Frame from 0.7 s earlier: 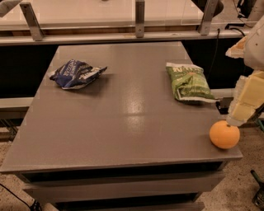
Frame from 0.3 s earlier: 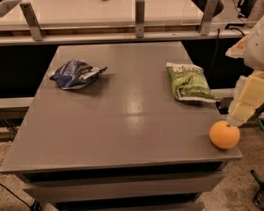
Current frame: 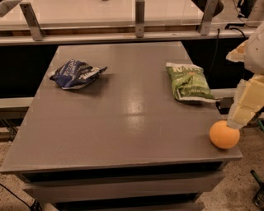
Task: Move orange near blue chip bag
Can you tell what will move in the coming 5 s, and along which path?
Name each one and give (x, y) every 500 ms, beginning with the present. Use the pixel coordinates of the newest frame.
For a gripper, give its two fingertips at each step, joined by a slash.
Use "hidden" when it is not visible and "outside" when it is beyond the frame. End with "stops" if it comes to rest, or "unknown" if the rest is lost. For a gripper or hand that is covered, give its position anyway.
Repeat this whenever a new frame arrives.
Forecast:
orange: (224, 134) (224, 134) (224, 134) (224, 134) (222, 128) (218, 119) (214, 110) (196, 88) (174, 76) (162, 70) (153, 65)
robot gripper: (232, 126)/(227, 57) (236, 142)/(228, 76) (239, 157)/(228, 94) (235, 164)/(224, 111) (229, 156)/(221, 113) (222, 142)/(218, 107) (214, 127)/(215, 101) (194, 105)/(198, 79) (172, 94)/(177, 68) (158, 88)/(165, 62) (148, 82)/(156, 57)

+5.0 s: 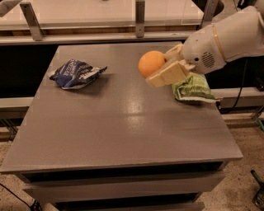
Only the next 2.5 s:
orange: (153, 65) (135, 61) (119, 64) (109, 71) (106, 74) (103, 78)
robot gripper: (148, 82)/(156, 57) (131, 76)/(138, 55) (116, 78)/(123, 60) (106, 84)/(113, 66) (103, 88)/(110, 70) (100, 92)/(107, 74)

